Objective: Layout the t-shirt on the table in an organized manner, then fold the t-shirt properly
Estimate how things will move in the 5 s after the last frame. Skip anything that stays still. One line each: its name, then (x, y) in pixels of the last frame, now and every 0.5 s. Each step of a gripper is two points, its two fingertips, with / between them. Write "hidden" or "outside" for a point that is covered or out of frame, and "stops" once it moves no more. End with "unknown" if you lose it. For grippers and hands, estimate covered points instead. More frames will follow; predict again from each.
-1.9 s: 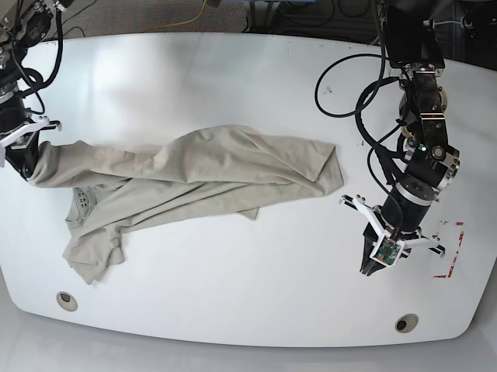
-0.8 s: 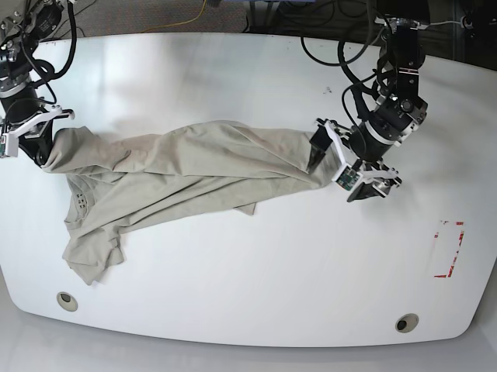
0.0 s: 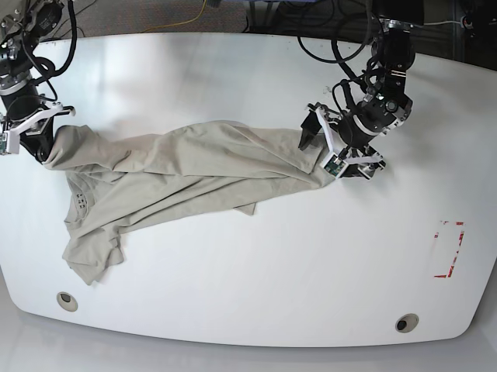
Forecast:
beige t-shirt: (188, 179) (188, 179) (188, 179) (188, 179) (188, 179) (188, 181) (191, 184) (216, 219) (221, 263) (222, 292) (224, 296)
robot's left gripper: (332, 176)/(301, 153) (316, 164)/(288, 139) (317, 162)/(288, 138) (309, 152)/(297, 142) (304, 148)/(303, 148) (313, 179)/(312, 178) (333, 207)/(332, 207) (370, 279)/(368, 279) (392, 357)/(391, 357) outside outside
robot's right gripper: (48, 165)/(47, 165) (50, 164)/(49, 164) (50, 164)/(49, 164) (50, 164)/(49, 164) (50, 164)/(49, 164) (50, 164)/(49, 164) (44, 174)/(43, 174) (22, 207)/(22, 207) (4, 261)/(3, 261) outside outside

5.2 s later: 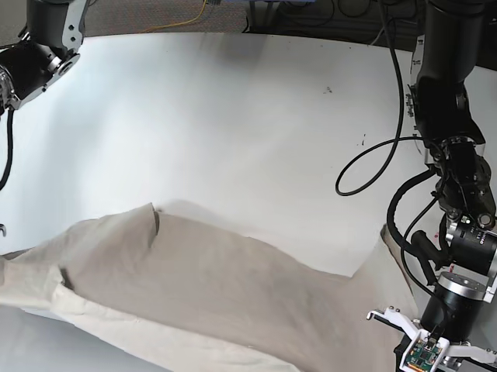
beige t-shirt: (225, 298) (223, 271) (220, 244) (224, 221) (223, 206) (227, 228) (233, 281) (233, 333) (232, 337) (237, 298) (235, 230)
robot's left gripper: outside outside (391, 315)/(389, 315) (413, 260)/(411, 259) (395, 207)/(394, 207) (391, 275)/(390, 275) outside outside outside (411, 329)/(409, 328) (380, 206)/(379, 205)
robot's right gripper: outside outside (14, 246)/(13, 246) (27, 209)/(26, 210) (39, 187)/(38, 187) (56, 242)/(55, 242) (49, 316)/(48, 317) outside outside (38, 280)/(37, 280) (72, 184)/(71, 184)

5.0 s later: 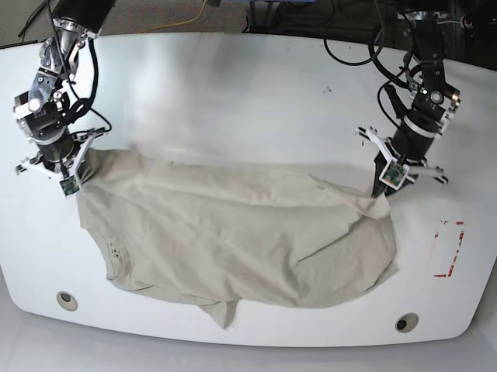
beige t-shirt: (235, 230) (242, 205) (249, 186) (250, 177) stops
robot's left gripper: (380, 206)/(379, 205) (371, 141)/(369, 140) (396, 126)/(395, 125) (408, 108)/(394, 98) (438, 135)/(421, 126) (456, 194)/(437, 187) (454, 198)/(436, 191) (407, 168)/(390, 157) (405, 147)/(389, 136) (399, 155)/(382, 145) (398, 136)/(382, 125)
robot's right gripper: (72, 184)/(71, 184) (92, 137)/(91, 138) (92, 112)/(92, 113) (105, 89)/(87, 99) (100, 98)/(64, 114) (92, 146)/(55, 161) (100, 145)/(63, 158) (132, 142)/(93, 152) (140, 132)/(102, 142) (120, 159)/(83, 167) (82, 148)/(49, 143)

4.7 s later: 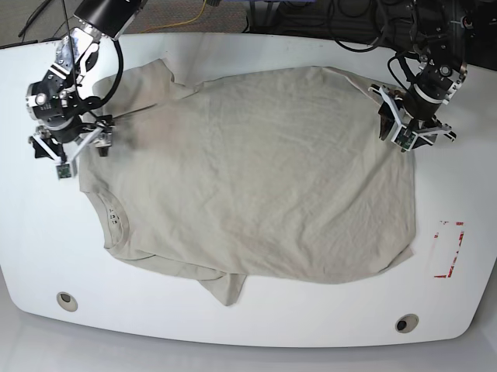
beige t-shirt: (251, 173) (251, 173) (251, 173) (251, 173) (251, 173) (251, 173) (251, 173) (251, 173) (250, 171) (247, 165) (244, 157)
robot's left gripper: (400, 150)/(383, 140) (398, 120)/(382, 109) (398, 114)/(382, 104) (398, 115)/(382, 105) stops
robot's right gripper: (97, 156)/(60, 158) (88, 148)/(56, 141) (100, 138)/(71, 129) (110, 128)/(83, 120) (115, 111)/(87, 105) (122, 90)/(90, 87) (125, 87)/(94, 82) (120, 90)/(99, 86) (113, 80)/(112, 80) (128, 50)/(127, 50) (130, 41)/(129, 41)

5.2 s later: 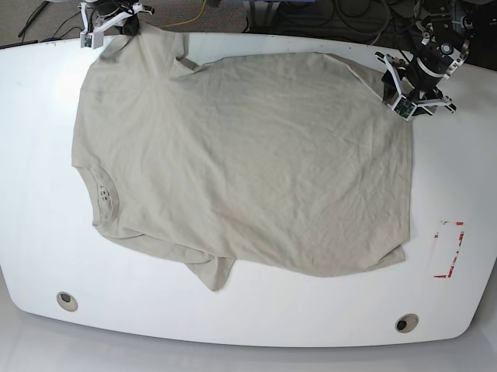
robot's left gripper: (403, 118)/(387, 107) (405, 120)/(389, 109) (412, 139)/(382, 119) (414, 135)/(377, 114) (422, 120)/(387, 102) (410, 112)/(377, 92) (410, 110)/(377, 90) (398, 99)/(389, 94) (398, 98)/(391, 94) (411, 95)/(410, 95) (426, 86)/(426, 86)
robot's right gripper: (131, 34)/(130, 34) (134, 23)/(133, 22) (139, 27)/(127, 25) (139, 29)/(126, 27) (140, 32)/(127, 30) stops

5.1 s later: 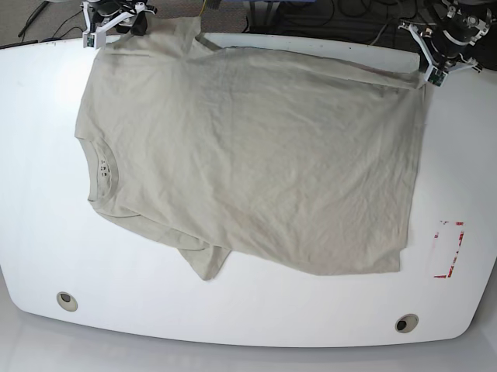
beige t-shirt: (246, 148) (254, 136) stops
robot's left gripper: (424, 75)/(424, 75) (420, 49)/(420, 49) (444, 63)/(416, 47) (475, 110)/(445, 99) (491, 178)/(459, 170) (469, 220)/(436, 207) (442, 232)/(410, 215) (441, 258)/(408, 244) (432, 254)/(402, 243) (424, 236)/(395, 225) (422, 224)/(393, 212)
robot's right gripper: (139, 34)/(126, 32) (139, 35)/(126, 33) (139, 36)/(126, 34) (121, 62)/(107, 60) (89, 106)/(74, 107) (88, 149)/(68, 151) (126, 215)/(91, 220) (161, 254)/(127, 262) (180, 256)/(148, 264) (184, 250)/(153, 254) (166, 241)/(139, 245)

